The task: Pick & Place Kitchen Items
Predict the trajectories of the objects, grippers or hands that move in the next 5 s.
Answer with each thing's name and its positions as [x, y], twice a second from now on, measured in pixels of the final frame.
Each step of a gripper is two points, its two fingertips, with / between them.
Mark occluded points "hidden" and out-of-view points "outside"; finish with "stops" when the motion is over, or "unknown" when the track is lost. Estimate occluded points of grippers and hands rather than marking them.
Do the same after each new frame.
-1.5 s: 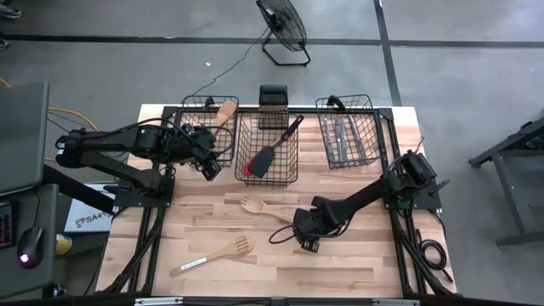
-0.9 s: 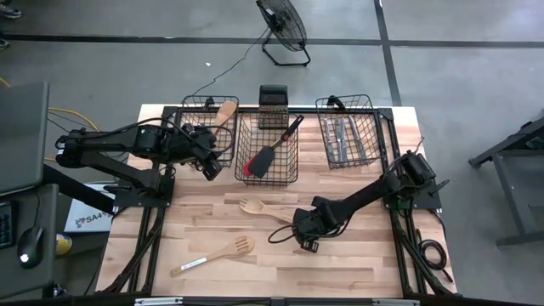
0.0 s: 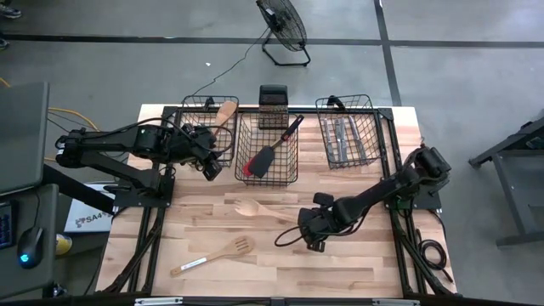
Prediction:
wooden fork spatula: [278, 215] [286, 191] [295, 167] [297, 152] [299, 146] [302, 143] [292, 145] [287, 149] [286, 148] stops
robot's left gripper: [216, 145]/[221, 153] [216, 146]/[221, 153] [216, 146]/[221, 153] [229, 142]/[234, 151] [240, 143]/[244, 152] [276, 151]/[277, 161] [292, 154]/[292, 165] stops
robot's right gripper: [310, 226]/[310, 222] [314, 215]/[315, 211] [325, 186]/[327, 182] [325, 170]/[327, 166] [322, 171]/[324, 167] [312, 170]/[313, 166] [300, 174]/[301, 170] [297, 177]/[297, 172] [294, 176]/[294, 172] stops

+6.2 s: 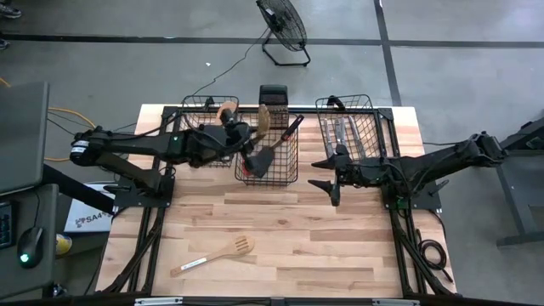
wooden fork spatula: [259, 130] [240, 128] [225, 126] [216, 120] [209, 113] [206, 114] [206, 118] [211, 126] [214, 130] stops
robot's left gripper: [263, 128]/[266, 132] [242, 122]/[245, 126] [226, 120]/[230, 123] [216, 113]/[219, 116] [205, 114]/[209, 117] [203, 119]/[207, 121] [204, 122]/[208, 124] [203, 129]/[207, 131] [205, 131]/[209, 133] [205, 131]/[211, 134] [204, 124]/[211, 129]

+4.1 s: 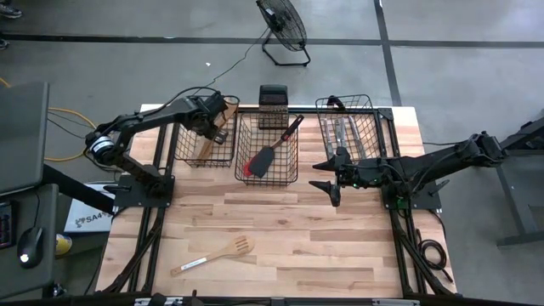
robot's left gripper: [206, 131]/[210, 133] [205, 131]/[211, 135] [204, 125]/[211, 130] [213, 147]/[219, 154] [213, 172]/[217, 180] [211, 193]/[214, 202] [212, 193]/[216, 202] [214, 190]/[218, 199] [214, 192]/[217, 201] [215, 200]/[219, 208] [215, 208]/[219, 216]
robot's right gripper: [310, 181]/[312, 168] [310, 181]/[312, 168] [310, 182]/[313, 169] [310, 182]/[313, 169] [310, 182]/[313, 169] [318, 182]/[321, 169] [330, 190]/[329, 177] [336, 190]/[333, 177] [337, 185]/[334, 173] stops

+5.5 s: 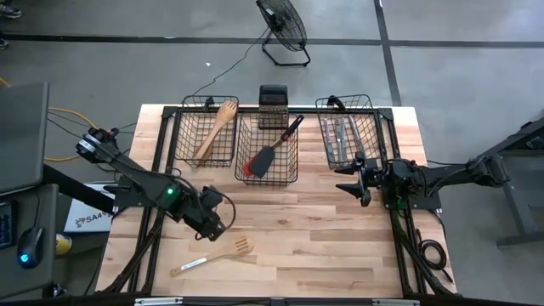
slotted wooden spoon with white label: [213, 257] [213, 257] [213, 257] [213, 257] [213, 256] [213, 256] [221, 257] [236, 235] [253, 184] [256, 144] [250, 124]
robot's left gripper: [214, 213]/[219, 220] [210, 230]/[216, 236] [210, 249]/[216, 257] [203, 255]/[206, 264] [203, 254]/[207, 263] [204, 255]/[205, 259] [209, 256]/[211, 259] [230, 243]/[231, 247] [245, 176]/[248, 180] [244, 142]/[247, 145] [242, 122]/[245, 125]

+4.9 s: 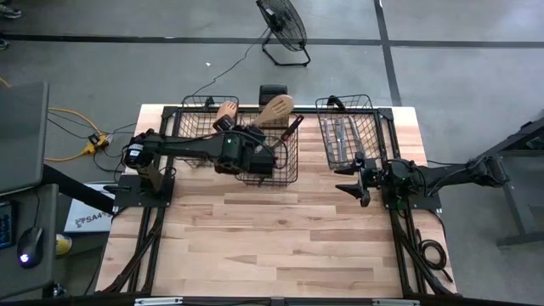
slotted wooden spoon with white label: [252, 128] [243, 111] [231, 110] [220, 115] [213, 121] [212, 126] [212, 132] [211, 137] [201, 144] [197, 148] [196, 149]
robot's left gripper: [243, 126]/[246, 129] [236, 109]/[239, 113] [219, 110]/[222, 113] [208, 118]/[211, 120] [206, 126]/[209, 128] [205, 133]/[208, 134] [206, 138]/[209, 140] [203, 138]/[210, 142] [210, 128]/[216, 133] [232, 155]/[235, 163] [229, 177]/[231, 185]

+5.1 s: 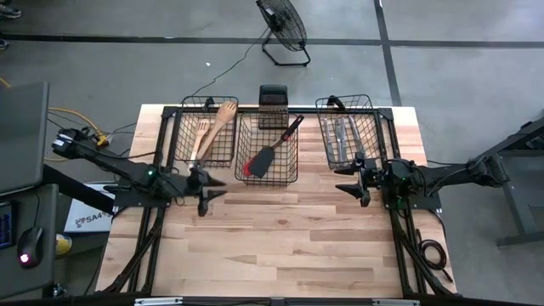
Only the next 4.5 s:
robot's left gripper: [227, 183]/[228, 190] [195, 190]/[195, 190] [196, 184]/[196, 184] [219, 187]/[219, 187] [209, 187]/[209, 187] [194, 194]/[194, 194] [183, 189]/[183, 189] [185, 182]/[185, 182] [184, 185]/[184, 185] [191, 187]/[191, 187]

